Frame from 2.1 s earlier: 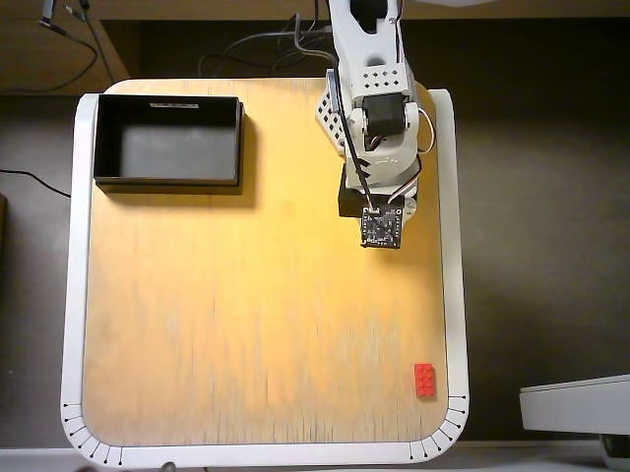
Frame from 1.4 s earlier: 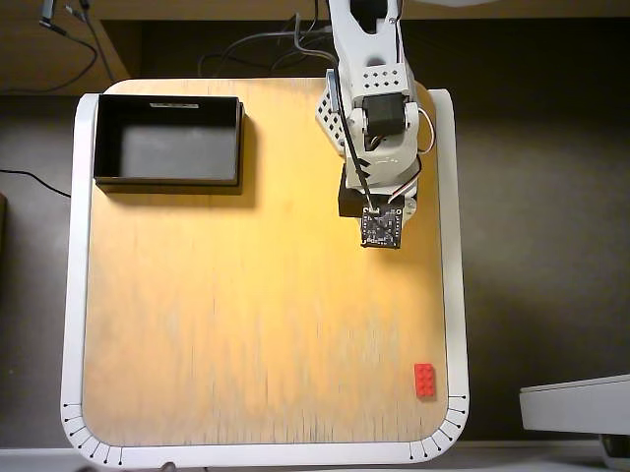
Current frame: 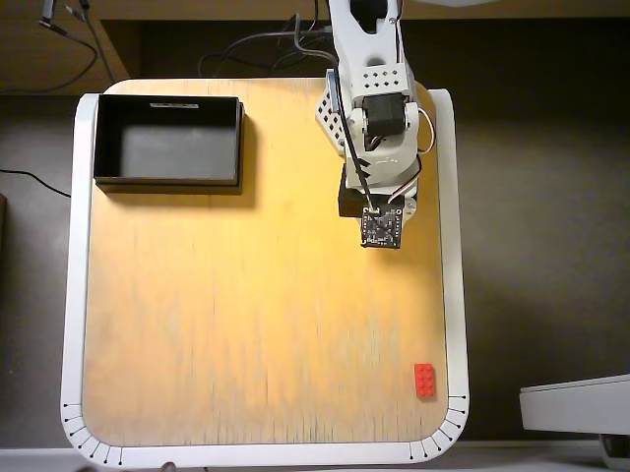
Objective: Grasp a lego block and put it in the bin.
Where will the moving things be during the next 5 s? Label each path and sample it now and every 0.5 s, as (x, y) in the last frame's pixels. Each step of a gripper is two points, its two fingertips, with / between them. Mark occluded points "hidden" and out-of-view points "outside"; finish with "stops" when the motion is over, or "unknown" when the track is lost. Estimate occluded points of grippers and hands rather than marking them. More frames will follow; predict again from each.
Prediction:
gripper: (409, 350)/(409, 350) (409, 349)/(409, 349) (409, 350)/(409, 349) (398, 358)/(398, 358) (394, 412)/(394, 412) outside outside outside outside outside outside

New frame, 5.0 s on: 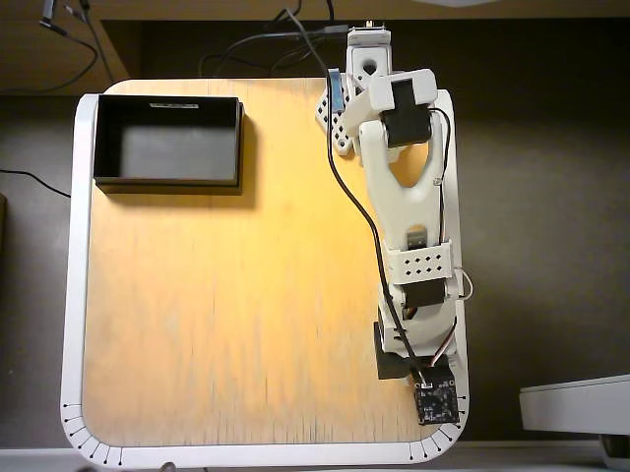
red lego brick: hidden hidden hidden hidden hidden (406, 368) (332, 331) (244, 270) (159, 174) (154, 143) (167, 144)
gripper: outside outside outside outside outside outside outside (114, 363)/(116, 362) outside outside outside

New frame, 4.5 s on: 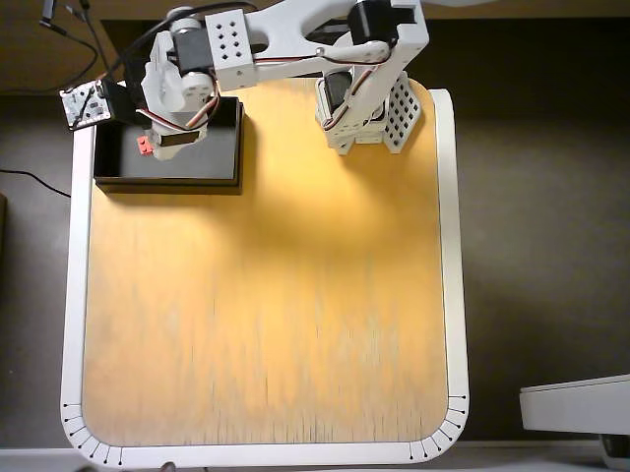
red lego brick: (154, 143) (167, 144) (180, 145) (190, 147) stops
gripper: outside outside outside outside outside (40, 245)/(39, 245) (270, 356)/(270, 357) (389, 359)/(389, 359) (405, 350)/(405, 350) stops

